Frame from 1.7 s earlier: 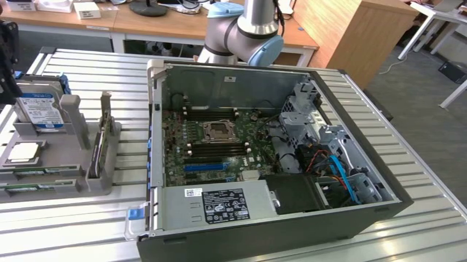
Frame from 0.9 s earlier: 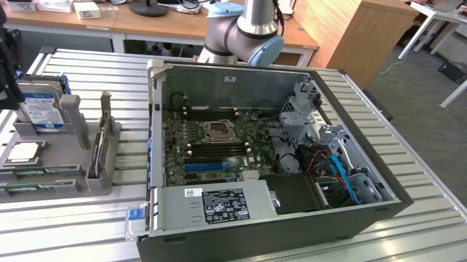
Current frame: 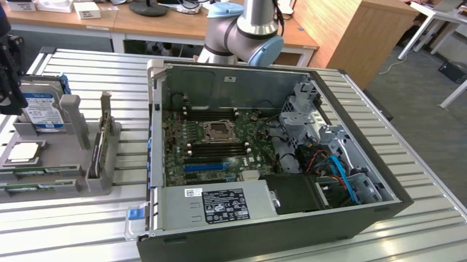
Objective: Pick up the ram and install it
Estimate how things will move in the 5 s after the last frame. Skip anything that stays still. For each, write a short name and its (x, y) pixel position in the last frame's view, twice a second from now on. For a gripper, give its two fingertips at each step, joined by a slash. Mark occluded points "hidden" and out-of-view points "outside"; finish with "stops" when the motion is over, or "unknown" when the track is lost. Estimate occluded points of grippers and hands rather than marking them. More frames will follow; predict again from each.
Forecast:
black robot gripper: (12, 114)/(20, 107) (12, 115)/(19, 107) (11, 117)/(18, 109) (9, 119)/(17, 111) (9, 120)/(17, 112) (10, 120)/(17, 112) (11, 122)/(18, 114) stops

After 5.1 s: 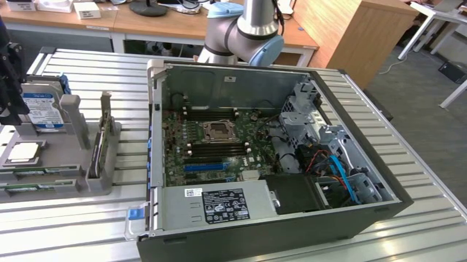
black robot gripper: (12, 124)/(20, 114) (12, 125)/(21, 115) (12, 126)/(22, 115) (12, 126)/(22, 115) (13, 129)/(23, 117) (15, 131)/(24, 120) (17, 134)/(26, 122) (19, 138)/(28, 127) (20, 140)/(28, 129) stops

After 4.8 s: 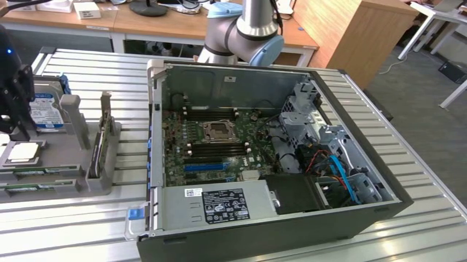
black robot gripper: (20, 141)/(28, 130) (19, 143)/(27, 131) (18, 145)/(26, 133) (17, 147)/(26, 135) (17, 148)/(26, 136) (16, 149)/(25, 137) (17, 150)/(25, 138) (18, 152)/(26, 140) (18, 154)/(27, 141) stops

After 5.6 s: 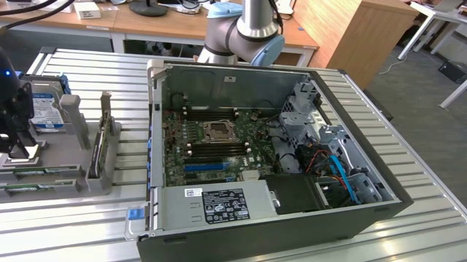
black robot gripper: (20, 158)/(28, 146) (21, 161)/(29, 148) (23, 163)/(31, 151) (24, 165)/(32, 153) (25, 167)/(32, 155) (26, 167)/(33, 156) (25, 169)/(32, 157) (25, 170)/(32, 158) (24, 171)/(32, 159) (25, 173)/(33, 161) (27, 175)/(34, 163)

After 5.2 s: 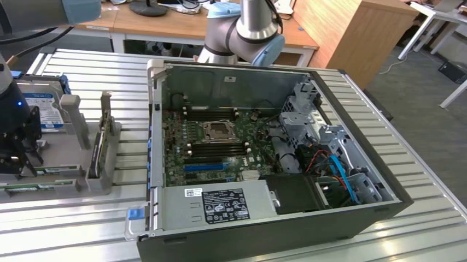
black robot gripper: (27, 176)/(34, 164) (27, 178)/(34, 165) (26, 179)/(34, 166) (26, 180)/(34, 167) (28, 181)/(36, 170) (28, 181)/(36, 171) (28, 181)/(36, 172) (29, 183)/(36, 172) (30, 184)/(37, 173) stops

